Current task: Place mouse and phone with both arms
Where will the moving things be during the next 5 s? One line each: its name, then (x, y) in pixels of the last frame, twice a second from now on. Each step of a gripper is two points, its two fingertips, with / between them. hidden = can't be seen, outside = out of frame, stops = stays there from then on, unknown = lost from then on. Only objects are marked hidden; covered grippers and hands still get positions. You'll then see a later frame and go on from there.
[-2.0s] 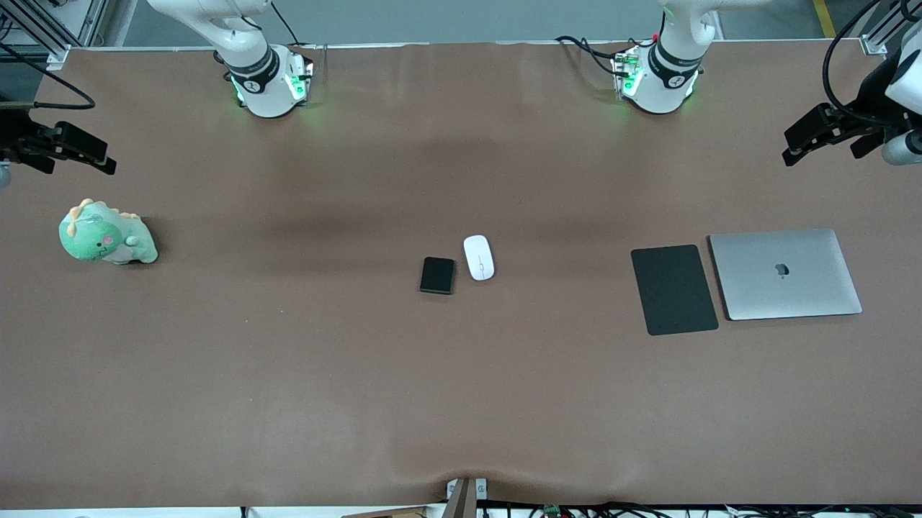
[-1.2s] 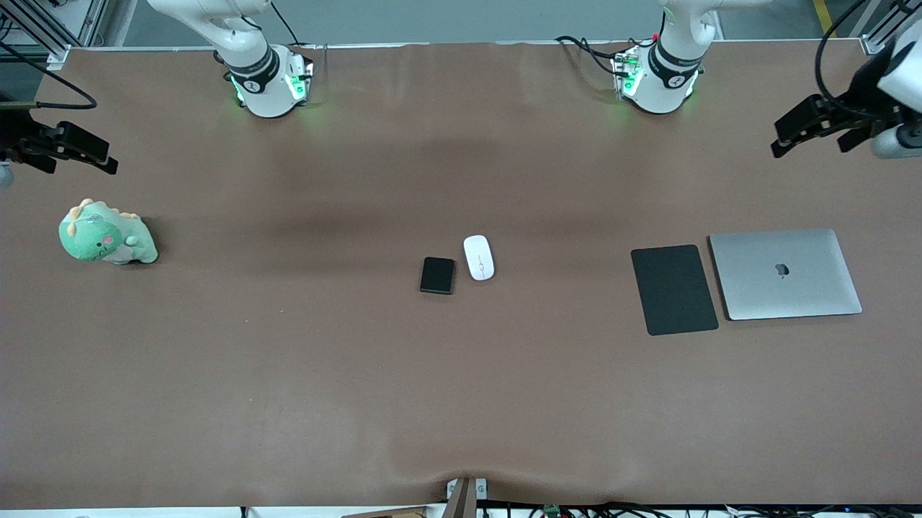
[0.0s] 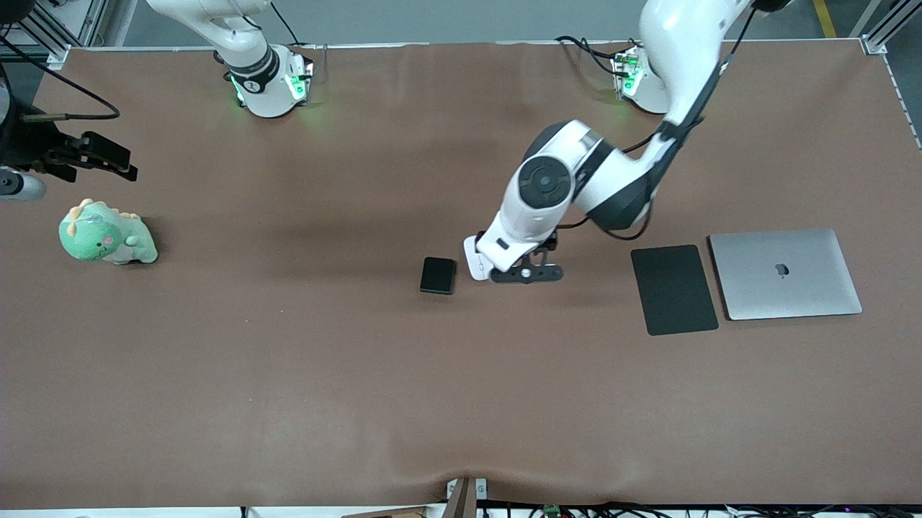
white computer mouse: (478, 258) hidden hidden hidden hidden (680, 279) (683, 284) (678, 287) (672, 291) stops
robot's left gripper: (491, 251)/(533, 250) (465, 262)/(499, 258) (463, 263)/(492, 260) (474, 270)/(498, 266) (594, 294)/(621, 289) (657, 288)/(683, 282) (679, 292)/(704, 289) (668, 293)/(694, 293) (661, 296)/(686, 296) (659, 301)/(692, 301) (707, 301)/(756, 299)
robot's right gripper: (78, 176)/(133, 175) (115, 195)/(169, 194) (174, 236)/(224, 233) (221, 252)/(267, 247) (301, 281)/(343, 280) (389, 284)/(428, 288) (405, 282)/(442, 287) (418, 280)/(454, 284) (417, 281)/(453, 285) (421, 281)/(456, 285) (418, 295)/(449, 298)

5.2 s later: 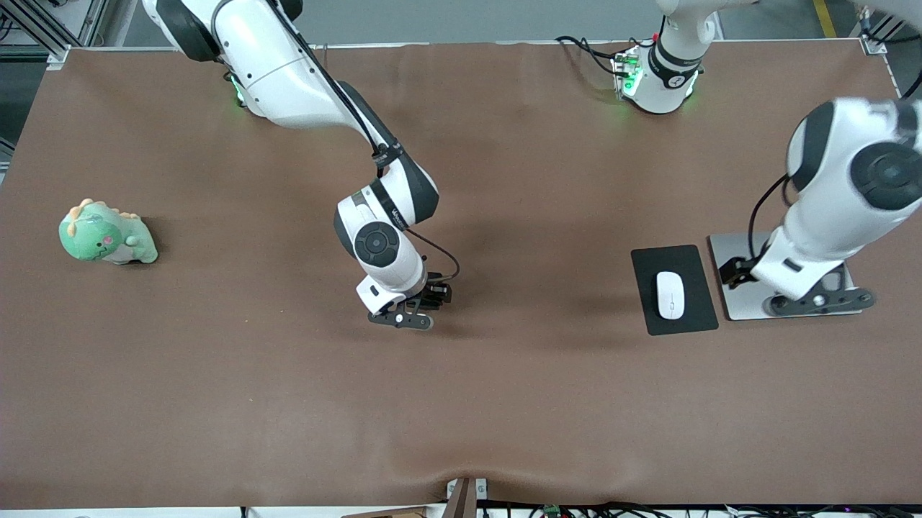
small black phone: (426, 291) (366, 284) (282, 274) (206, 262) (185, 263) stops
robot's left gripper: (735, 282)/(790, 276) (767, 226)/(832, 217) (782, 188)/(847, 182) (781, 178)/(844, 172) (778, 178)/(839, 171) (774, 184)/(835, 177) (771, 191)/(831, 184) (772, 191)/(833, 184) (775, 188)/(837, 181) (782, 176)/(845, 169) (785, 174)/(848, 168)
robot's right gripper: (410, 297)/(440, 301) (394, 303)/(425, 308) (270, 297)/(301, 301) (174, 265)/(203, 268) (173, 273)/(202, 274) (171, 274)/(199, 275) (159, 273)/(195, 272) (115, 244)/(162, 238) (46, 170)/(104, 164) (36, 159)/(94, 157) (37, 160)/(95, 159)

